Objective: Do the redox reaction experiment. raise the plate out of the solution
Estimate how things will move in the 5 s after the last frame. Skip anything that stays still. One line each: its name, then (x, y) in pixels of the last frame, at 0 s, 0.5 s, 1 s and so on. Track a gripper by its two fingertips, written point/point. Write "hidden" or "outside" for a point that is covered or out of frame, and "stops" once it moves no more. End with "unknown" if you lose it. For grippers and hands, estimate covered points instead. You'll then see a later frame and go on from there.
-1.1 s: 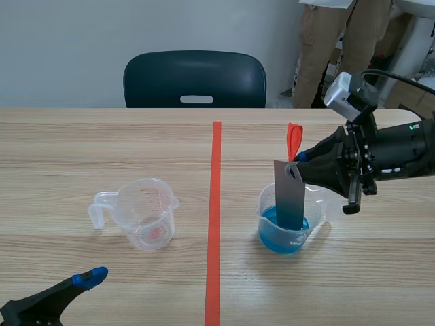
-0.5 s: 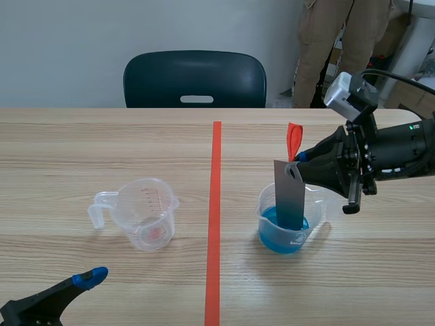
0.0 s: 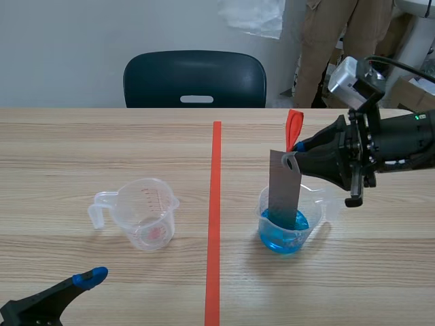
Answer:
metal plate with red loop: (283, 189) (281, 180) (294, 155) (306, 130) (319, 105) (322, 87) (323, 91) (325, 95) stops
robot's left gripper: (102, 280)/outside (64, 289)/(81, 313) outside (84, 162)/(84, 162) (179, 146)/(179, 146) (224, 144)/(224, 144) (247, 163)/(247, 163) (245, 166)/(245, 166) stops
robot's right gripper: (291, 157)/(291, 156) (290, 147)/(290, 146) (313, 125)/(313, 124) (329, 97)/(329, 96) (345, 57)/(345, 56) (351, 32)/(351, 31) (353, 39)/(353, 38) stops

